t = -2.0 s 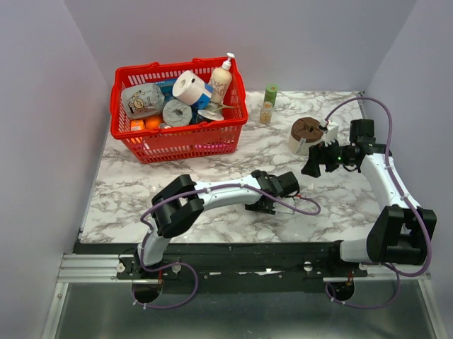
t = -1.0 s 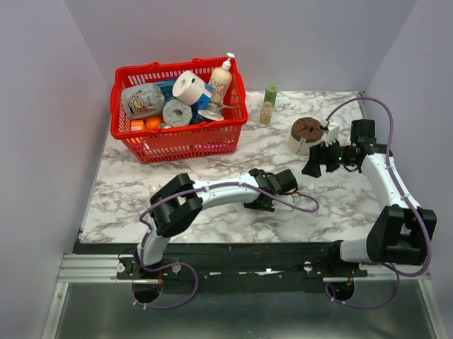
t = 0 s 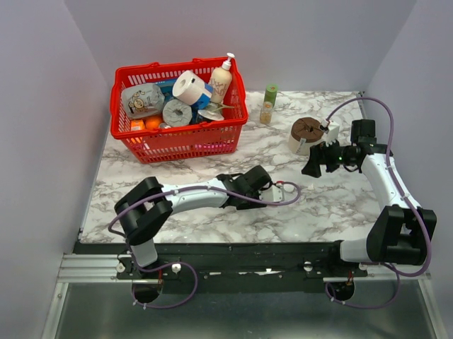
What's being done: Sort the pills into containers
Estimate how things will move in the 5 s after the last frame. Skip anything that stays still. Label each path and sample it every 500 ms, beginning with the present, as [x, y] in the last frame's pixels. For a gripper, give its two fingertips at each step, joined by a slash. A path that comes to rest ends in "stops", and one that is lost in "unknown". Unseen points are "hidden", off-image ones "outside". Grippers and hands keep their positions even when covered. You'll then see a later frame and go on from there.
pill bottle with dark label: hidden [245, 189] [246, 185] [239, 190] [233, 197] [232, 198] [232, 200] [238, 205] [245, 209] [247, 211] [249, 213]
white bottle cap: [289, 188] [289, 188] [289, 188] [289, 188] [289, 188] [289, 188] [289, 188] [285, 182] [274, 199] [272, 204] [271, 207]
robot's left gripper: [245, 190]/[246, 202] [242, 187]/[246, 199] [250, 179]/[256, 192] [245, 181]/[251, 196] [238, 191]/[243, 206] [237, 192]/[242, 206] [236, 193]/[241, 208] [242, 201]/[246, 215] [251, 205]/[253, 220] [253, 207]/[254, 222] [254, 210]/[255, 225]
robot's right gripper: [303, 171]/[318, 162] [302, 171]/[316, 162] [299, 172]/[310, 154] [297, 196]/[296, 172] [290, 196]/[285, 175] [290, 195]/[286, 179] [288, 191]/[287, 184] [284, 183]/[284, 173] [275, 206]/[272, 195] [275, 208]/[272, 198] [273, 212]/[270, 202]

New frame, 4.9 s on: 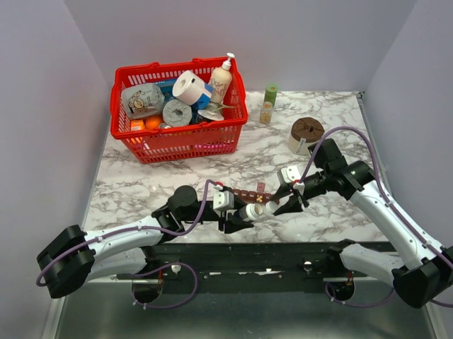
pill bottle with dark label: [248, 213] [250, 213] [250, 214] [250, 214] [251, 214] [250, 211] [248, 208] [240, 192] [237, 185] [239, 195] [241, 201]
white bottle cap: [271, 207] [271, 208] [269, 208] [266, 209] [263, 209] [260, 205] [256, 202] [246, 186] [244, 177] [246, 188] [248, 195]
robot's left gripper: [254, 210]/[255, 224] [255, 211]/[255, 225] [255, 213]/[256, 227] [257, 213]/[257, 227] [258, 211]/[258, 225] [256, 207]/[258, 221] [255, 206]/[257, 220] [244, 187]/[251, 199] [243, 174]/[251, 186] [243, 190]/[247, 205] [247, 197]/[249, 211]
robot's right gripper: [273, 211]/[270, 201] [273, 213]/[270, 203] [273, 212]/[269, 201] [268, 210]/[263, 200] [265, 214]/[260, 203] [261, 210]/[256, 199] [258, 208]/[253, 198] [247, 190]/[247, 181] [245, 188]/[247, 164] [264, 201]/[251, 170] [255, 213]/[241, 189]

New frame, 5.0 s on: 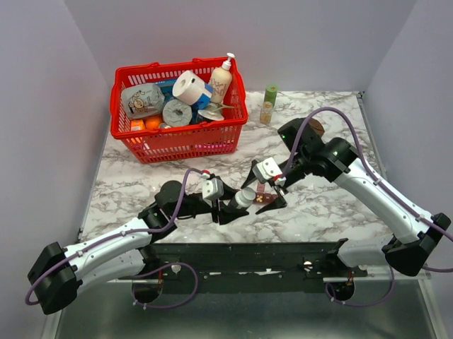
pill bottle with dark label: [241, 201] [241, 201] [240, 200] [238, 195] [235, 185] [236, 187] [241, 199] [243, 201] [238, 190] [232, 179] [228, 173]
white bottle cap: [248, 195] [248, 196] [246, 195] [242, 190] [239, 179] [240, 181] [246, 194] [248, 196] [242, 185] [236, 172] [229, 166]
robot's left gripper: [247, 197]/[249, 211] [248, 197]/[250, 211] [247, 200]/[249, 215] [244, 192]/[248, 206] [234, 179]/[242, 191] [238, 178]/[244, 192] [248, 195]/[249, 210] [250, 198]/[251, 213] [244, 190]/[247, 205] [235, 171]/[243, 182] [234, 168]/[244, 180]
robot's right gripper: [255, 213]/[241, 189] [251, 206]/[242, 190] [248, 206]/[241, 195] [241, 200]/[238, 188] [234, 189]/[234, 174] [242, 194]/[237, 167] [252, 204]/[236, 175] [253, 209]/[239, 190] [242, 200]/[235, 187] [233, 180]/[232, 167] [231, 182]/[231, 156]

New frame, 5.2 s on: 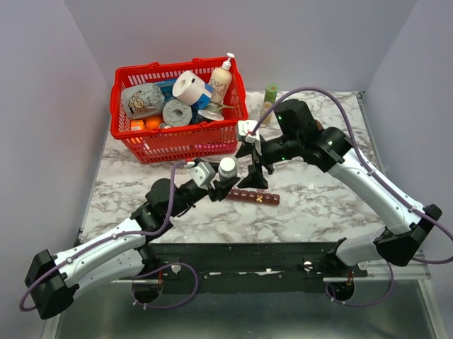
pill bottle with dark label: [226, 172] [238, 192] [243, 200] [238, 194] [228, 174] [232, 182] [243, 199] [243, 205] [234, 188] [229, 175] [237, 188]
white bottle cap: [227, 165] [240, 186] [246, 195] [241, 188] [230, 167] [235, 175] [246, 194] [248, 201] [238, 182] hidden [239, 183]
robot's left gripper: [231, 165]/[240, 177] [244, 188]/[248, 203] [250, 197]/[250, 212] [244, 190]/[247, 204] [231, 171]/[240, 181] [239, 186]/[244, 200] [251, 201]/[251, 216] [250, 205]/[249, 220] [241, 186]/[246, 199] [234, 168]/[244, 178] [244, 184]/[248, 198]
robot's right gripper: [238, 185]/[236, 157] [256, 204]/[239, 175] [252, 213]/[237, 192] [240, 198]/[234, 185] [227, 179]/[229, 163] [254, 189]/[245, 157] [254, 219]/[234, 196] [248, 213]/[239, 201] [234, 195]/[232, 183] [225, 178]/[228, 157] [248, 194]/[236, 164]

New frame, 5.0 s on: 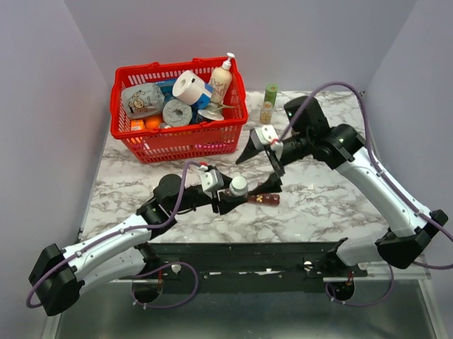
pill bottle with dark label: [237, 189] [243, 201] [241, 196] [233, 181] [229, 166] [240, 193] [243, 200] [240, 199] [237, 175] [241, 175] [277, 182]
white bottle cap: [239, 183] [247, 196] [244, 191] [236, 175] [229, 160] [241, 188] [246, 195] [244, 194] hidden hidden [279, 174]
robot's left gripper: [244, 184]/[248, 198] [251, 200]/[251, 215] [251, 201]/[250, 216] [235, 174]/[244, 184] [233, 159]/[243, 168] [246, 191]/[247, 206] [251, 200]/[249, 215] [247, 197]/[247, 212] [233, 166]/[245, 175] [230, 155]/[250, 168] [211, 158]/[231, 178]
robot's right gripper: [248, 194]/[236, 165] [254, 210]/[236, 186] [250, 206]/[241, 195] [233, 176]/[234, 165] [234, 163]/[241, 141] [256, 201]/[239, 172] [253, 212]/[237, 193] [243, 202]/[237, 192] [231, 169]/[233, 160] [239, 164]/[243, 156] [273, 175]/[278, 167]

